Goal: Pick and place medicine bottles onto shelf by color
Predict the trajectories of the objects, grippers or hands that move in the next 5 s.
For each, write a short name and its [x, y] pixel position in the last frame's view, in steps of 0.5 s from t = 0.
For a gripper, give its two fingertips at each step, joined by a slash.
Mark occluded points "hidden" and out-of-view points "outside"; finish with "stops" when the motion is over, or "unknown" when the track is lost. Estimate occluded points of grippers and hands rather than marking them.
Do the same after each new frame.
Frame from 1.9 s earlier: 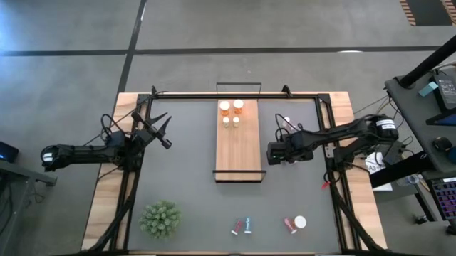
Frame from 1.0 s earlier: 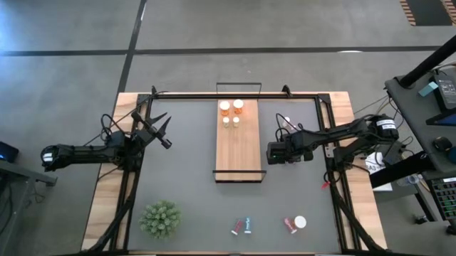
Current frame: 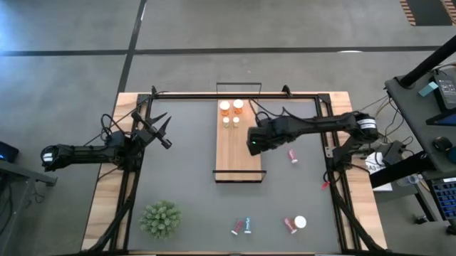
right gripper: [262, 146]/[268, 145] [251, 144]/[256, 143] [239, 142]/[245, 140] [229, 139]/[234, 138] [225, 139]/[231, 137] [225, 140]/[231, 139] [223, 141]/[233, 138] [227, 139]/[237, 136] [242, 140]/[252, 137] [269, 146]/[280, 145] [282, 151]/[293, 153]

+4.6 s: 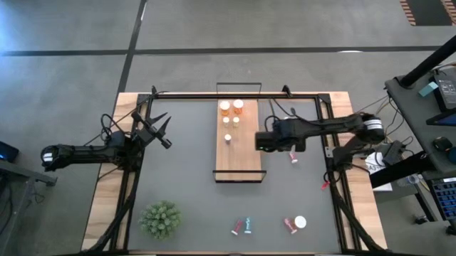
right gripper: [275, 147]/[286, 146] [284, 152]/[294, 155] [286, 155]/[296, 158] [288, 159]/[299, 161] [290, 162]/[301, 164] [291, 163]/[299, 160] [290, 161]/[298, 157] [291, 160]/[299, 157] [293, 159]/[300, 157] [295, 159]/[301, 156] [291, 154]/[296, 155]

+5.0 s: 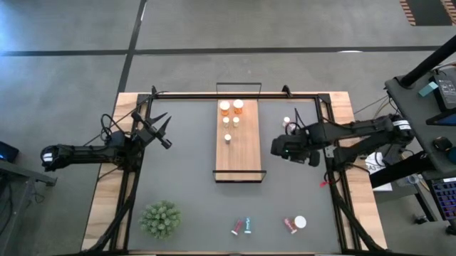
pink medicine bottle: hidden hidden [260, 149] [256, 151] [253, 151] [246, 151] [238, 152] [233, 151] [229, 151] stops
right gripper: [291, 154]/[296, 155] [272, 150]/[278, 149] [258, 152]/[263, 150] [253, 156]/[259, 155] [249, 156]/[255, 157] [242, 156]/[249, 157] [234, 156]/[241, 158] [229, 156]/[236, 157] [225, 156]/[232, 157] stops

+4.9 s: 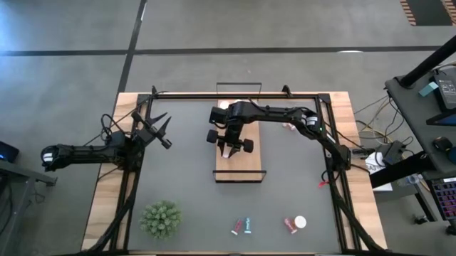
right gripper: [222, 156]/[230, 157] [223, 155]/[232, 157] [233, 153]/[243, 154] [249, 150]/[260, 150] [269, 147]/[280, 146] [285, 139]/[296, 139] [287, 128]/[297, 130] [286, 133]/[297, 135] [284, 146]/[294, 149] [283, 153]/[294, 156] [284, 164]/[295, 165]

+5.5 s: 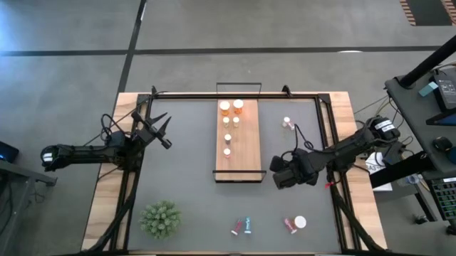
mauve medicine bottle: [291, 125] [291, 125] hidden [291, 125] [291, 125] [291, 125] [290, 127] [288, 132] [286, 136] [282, 148] [281, 157]
pale pink medicine bottle: [286, 122] [286, 122] hidden hidden hidden hidden hidden hidden hidden hidden [279, 132]
right gripper: [287, 170]/[297, 171] [290, 163]/[301, 164] [290, 144]/[301, 144] [289, 133]/[300, 132] [288, 130]/[297, 128] [287, 129]/[296, 126] [287, 130]/[294, 128] [285, 135]/[292, 133] [284, 140]/[290, 138] [279, 151]/[286, 149] [279, 159]/[285, 157]

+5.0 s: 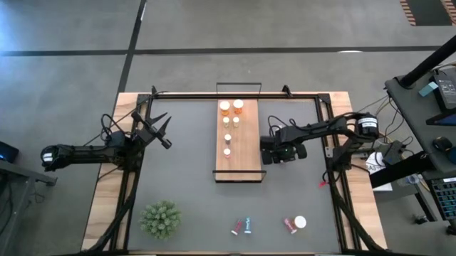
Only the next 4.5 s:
right gripper: [279, 159]/[285, 157] [279, 156]/[285, 155] [279, 155]/[286, 155] [279, 154]/[286, 156] [279, 153]/[285, 156] [280, 153]/[286, 156] [279, 153]/[284, 156] [278, 153]/[284, 156] [275, 151]/[281, 154] [274, 150]/[279, 153]

